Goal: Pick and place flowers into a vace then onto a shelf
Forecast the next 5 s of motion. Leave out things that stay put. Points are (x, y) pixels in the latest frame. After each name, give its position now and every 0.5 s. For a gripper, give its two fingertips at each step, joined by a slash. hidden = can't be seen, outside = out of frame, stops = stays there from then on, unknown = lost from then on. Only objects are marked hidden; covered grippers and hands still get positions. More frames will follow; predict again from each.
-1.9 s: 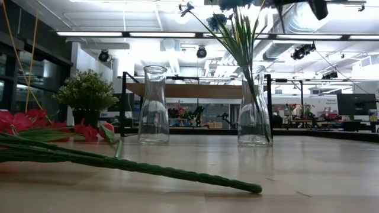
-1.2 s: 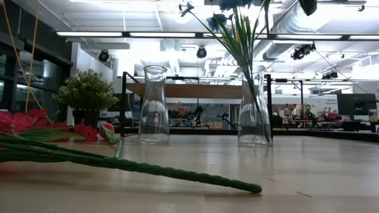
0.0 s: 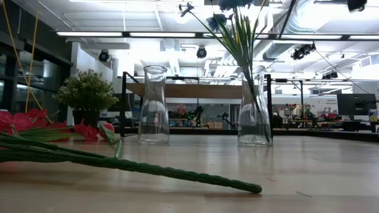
purple flower bunch: (289, 13) (290, 15) (279, 15) (273, 20) (272, 24) (271, 27) (269, 32) (267, 36) (265, 40) (263, 43) (260, 46)
robot's right gripper: outside (297, 0)/(297, 1) outside (275, 4)/(275, 5) (272, 11)/(273, 12) (272, 13)/(272, 14) (269, 12)/(270, 13) (267, 10)/(270, 18) outside/(269, 14) (269, 5)/(272, 23) (262, 13)/(262, 33)

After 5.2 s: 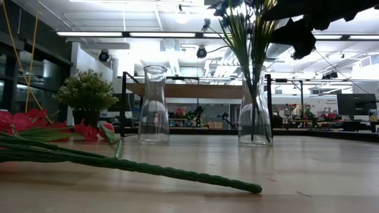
robot's left gripper: outside outside outside outside outside (110, 1)/outside (107, 3)/outside stops
robot's right gripper: (262, 20)/(261, 39) (271, 24)/(266, 45) (303, 27)/(296, 47) outside outside outside outside outside outside outside outside

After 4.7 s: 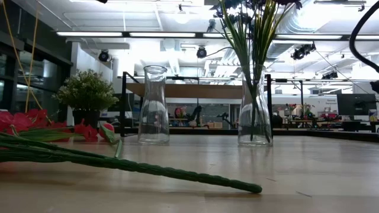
red tulip: hidden (376, 138) (362, 139) (351, 140) (346, 121) (343, 104) (333, 87) (327, 65) (323, 41) (319, 17) (310, 4)
robot's right gripper: outside outside outside outside outside outside (358, 92)/(358, 92) (320, 70)/(320, 70) (310, 53)/(310, 54) (310, 8)/(310, 8) outside

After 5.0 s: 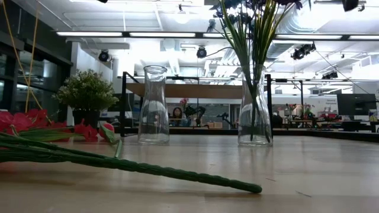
red tulip: (310, 4) hidden hidden hidden hidden hidden hidden hidden hidden hidden (265, 7)

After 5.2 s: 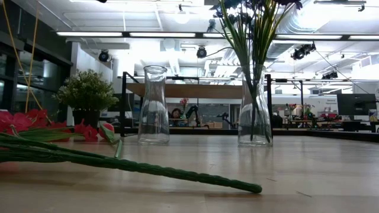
red tulip: (265, 7) (268, 8) (273, 12) (274, 13) (271, 9) (268, 7) (265, 7) (263, 6) (262, 6) stops

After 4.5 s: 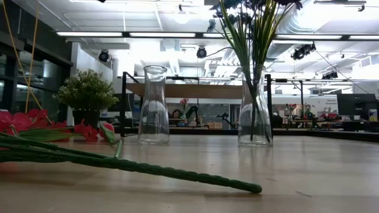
purple flower bunch: (261, 47) (261, 47) (261, 47) (261, 47) (261, 47) (261, 48) (261, 49) (261, 51) (261, 53) (260, 54) (259, 55)
red tulip: (261, 6) (260, 7) (259, 8) (258, 9) (256, 11) (254, 15) (253, 23) (252, 30) (250, 36) (250, 37) (249, 39)
robot's right gripper: outside outside outside outside outside outside outside (241, 1)/(241, 1) (243, 14)/(243, 14) (242, 12)/(242, 12) (238, 12)/(238, 12)

